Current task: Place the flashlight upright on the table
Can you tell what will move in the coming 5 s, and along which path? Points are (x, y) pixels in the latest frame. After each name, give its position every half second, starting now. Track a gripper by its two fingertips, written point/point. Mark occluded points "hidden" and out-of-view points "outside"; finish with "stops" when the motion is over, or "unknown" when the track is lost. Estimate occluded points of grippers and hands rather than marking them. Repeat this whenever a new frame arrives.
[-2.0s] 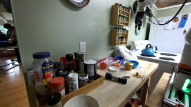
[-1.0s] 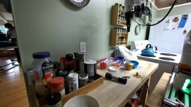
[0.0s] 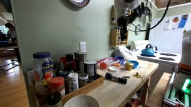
black flashlight: (116, 78) (116, 78) (116, 78) (116, 78) (116, 78) (116, 78) (117, 77) (119, 72) (121, 68) (126, 65) (130, 65)
gripper: (123, 41)/(125, 39) (124, 54)/(129, 55) (125, 57)/(129, 58) (122, 68)/(125, 71) (122, 73)/(124, 77) (122, 77)/(123, 81) (122, 78)/(123, 81) (124, 71)/(125, 73) (128, 62)/(130, 63) (129, 62)/(131, 62) (134, 58)/(137, 59)

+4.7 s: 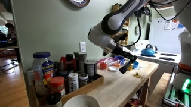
black flashlight: (128, 65) (131, 65) (130, 65) hidden hidden hidden hidden (128, 71) stops
gripper: (132, 59)/(134, 60) (133, 58)/(136, 59) (129, 57)/(132, 58) (123, 58)/(127, 58) (124, 58)/(127, 58) (125, 60)/(129, 61) (128, 62)/(131, 63) (129, 63)/(133, 64) (125, 62)/(134, 65) (123, 55)/(134, 58) (125, 50)/(136, 51)

